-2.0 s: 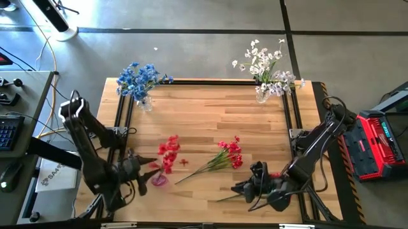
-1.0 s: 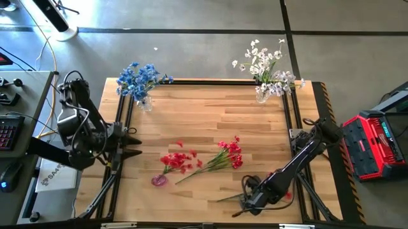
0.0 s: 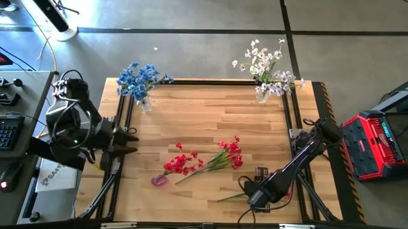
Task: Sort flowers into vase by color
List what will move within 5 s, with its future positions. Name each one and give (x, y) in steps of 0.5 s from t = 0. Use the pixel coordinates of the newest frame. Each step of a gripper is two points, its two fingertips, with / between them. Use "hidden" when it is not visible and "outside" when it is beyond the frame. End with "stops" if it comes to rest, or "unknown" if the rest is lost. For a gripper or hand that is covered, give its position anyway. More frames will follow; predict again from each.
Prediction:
red flower sprig: (263, 190) (257, 191) (252, 193) (244, 187) (228, 174) (225, 172) (223, 170) (217, 162) (182, 114) (162, 120) (149, 139)
robot's left gripper: (139, 140)/(138, 149) (144, 137)/(143, 146) (163, 144)/(162, 154) (177, 153)/(176, 163) (193, 146)/(193, 157) (205, 141)/(205, 154) (210, 138)/(210, 146) (206, 138)/(206, 138) (182, 114)/(182, 114) (163, 131)/(163, 131) (155, 152)/(155, 152)
robot's right gripper: (257, 195)/(257, 187) (261, 194)/(261, 186) (254, 194)/(254, 193) (239, 178)/(239, 178) (222, 160)/(222, 160) (218, 158)/(218, 158) (215, 153)/(215, 153) (211, 139)/(211, 139) (213, 128)/(213, 124) (212, 136)/(213, 132) (215, 144)/(216, 141)

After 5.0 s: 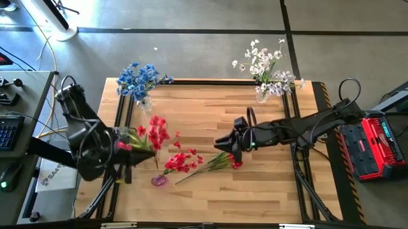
red flower sprig: (149, 139) (154, 148) (156, 151) (158, 154) (162, 155) (163, 157) stops
red flower sprig: (222, 158) (222, 158) (222, 158) (222, 158) (222, 158) (222, 158) (222, 158) (225, 157) (225, 143) (215, 120) (203, 104)
robot's left gripper: (155, 152)/(155, 152) (158, 164)/(158, 164) (156, 166)/(156, 166) (156, 166)/(156, 167) (154, 165)/(154, 172) (143, 160)/(140, 170) (141, 150)/(137, 160) (141, 148)/(137, 158) (142, 142)/(140, 151) (139, 131)/(137, 140) (140, 124)/(138, 134)
robot's right gripper: (215, 144)/(216, 141) (216, 144)/(217, 140) (216, 145)/(218, 142) (227, 160)/(231, 159) (225, 167)/(232, 166) (219, 157)/(231, 161) (217, 159)/(228, 165) (226, 157)/(230, 159) (227, 144)/(228, 144) (218, 124)/(218, 124) (203, 109)/(203, 109)

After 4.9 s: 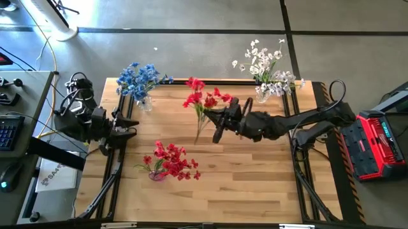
red flower sprig: (163, 158) (163, 158) (163, 158) (163, 158) (163, 158) (163, 158) (163, 158) (163, 158) (163, 158) (166, 161) (167, 168)
red flower sprig: (203, 104) (200, 107) (199, 110) (198, 113) (194, 109) (188, 102) (177, 104) (158, 120) (139, 137) (142, 147) (143, 145)
robot's left gripper: (139, 124)/(137, 134) (153, 124)/(152, 135) (182, 123)/(183, 134) (201, 127)/(200, 138) (203, 121)/(202, 127) (202, 126)/(202, 126) (178, 113)/(178, 113) (148, 133)/(148, 133) (151, 154)/(151, 154) (152, 162)/(152, 162) (153, 160)/(153, 162)
robot's right gripper: (205, 111)/(205, 110) (200, 112)/(200, 112) (200, 116)/(200, 116) (201, 121)/(201, 121) (202, 120)/(202, 120) (199, 111)/(199, 107) (206, 94)/(209, 84) (207, 109)/(211, 103) (214, 122)/(219, 117) (217, 125)/(223, 121) (217, 128)/(222, 124)

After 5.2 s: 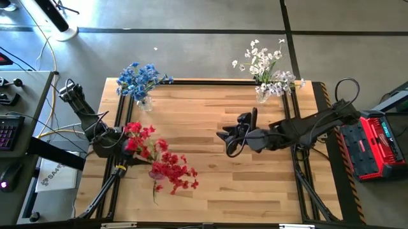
red flower sprig: (143, 144) (138, 149) (133, 155) (121, 153) stops
robot's left gripper: (153, 160)/(152, 163) (147, 163)/(142, 171) (134, 159)/(126, 168) (126, 133)/(118, 143) (123, 121)/(119, 126) (133, 115)/(133, 115) (160, 104)/(160, 104) (150, 105)/(150, 105) (153, 115)/(153, 115) (147, 117)/(147, 117) (158, 125)/(158, 125)
robot's right gripper: (218, 132)/(223, 128) (215, 144)/(221, 140) (215, 154)/(219, 149) (212, 154)/(215, 150) (200, 139)/(200, 139) (225, 114)/(225, 114) (246, 100)/(246, 100) (265, 100)/(265, 100) (255, 114)/(255, 114) (265, 117)/(265, 117) (261, 123)/(261, 123)

